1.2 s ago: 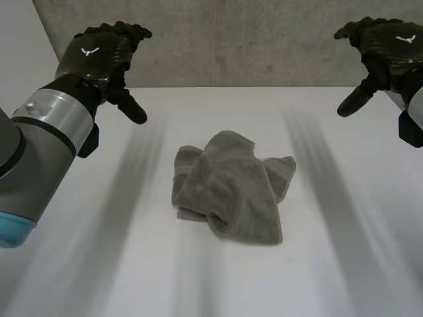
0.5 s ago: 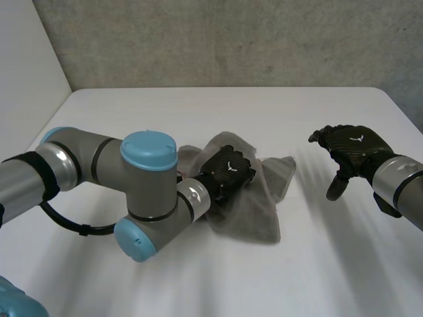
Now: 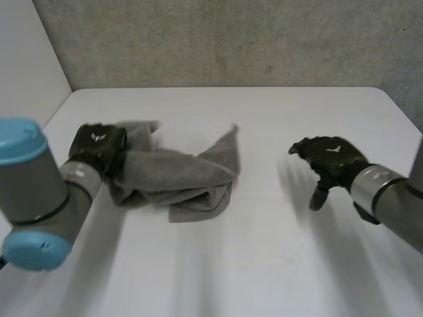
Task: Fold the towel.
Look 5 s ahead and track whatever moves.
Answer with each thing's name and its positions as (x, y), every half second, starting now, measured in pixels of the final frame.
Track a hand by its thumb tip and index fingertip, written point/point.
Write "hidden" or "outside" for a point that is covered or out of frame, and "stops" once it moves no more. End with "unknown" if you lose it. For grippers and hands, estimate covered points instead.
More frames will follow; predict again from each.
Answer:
gray towel: (177, 173) (165, 186) (164, 187) (178, 197) (212, 162) (216, 141) (206, 180) (202, 195) (202, 195) (201, 194) (210, 177)
left black-gloved robot hand: (119, 173)/(125, 147) (114, 224)/(126, 139) (127, 199)/(150, 151) (136, 218)/(159, 184) (150, 150)/(166, 126) (152, 134)/(160, 116) (152, 218)/(172, 178) (143, 233)/(172, 186) (132, 207)/(161, 172) (121, 201)/(142, 175) (110, 161)/(121, 148)
right black-gloved robot hand: (315, 208)/(290, 152) (242, 201)/(219, 146) (225, 186)/(207, 150) (248, 188)/(234, 171) (290, 141)/(274, 124) (281, 134)/(267, 119) (288, 208)/(260, 177) (304, 217)/(271, 178) (313, 192)/(287, 160) (309, 184)/(294, 165) (329, 153)/(317, 142)

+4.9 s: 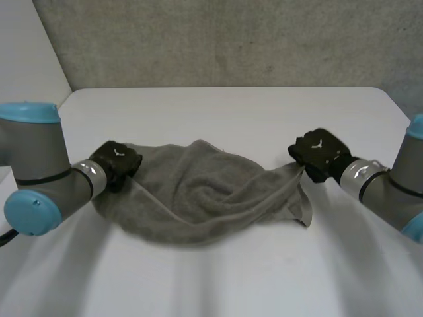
gray towel: (200, 192) (237, 145) (219, 153) (213, 66) (219, 150) (221, 152) (226, 162) (237, 175) (238, 165) (236, 173) (236, 173)
left black-gloved robot hand: (122, 186)/(132, 174) (83, 96)/(94, 80) (99, 115)/(108, 107) (76, 53)/(84, 45) (100, 169)/(108, 157) (86, 168)/(94, 156) (81, 177)/(89, 165) (85, 175)/(93, 163) (118, 143)/(124, 131) (128, 165)/(139, 116) (130, 185)/(137, 124)
right black-gloved robot hand: (310, 174)/(299, 163) (377, 106)/(362, 96) (344, 144)/(330, 133) (338, 77)/(325, 57) (319, 198)/(307, 187) (334, 203)/(323, 191) (368, 197)/(356, 185) (398, 180)/(385, 169) (361, 133)/(353, 121) (354, 171)/(333, 124) (358, 211)/(339, 173)

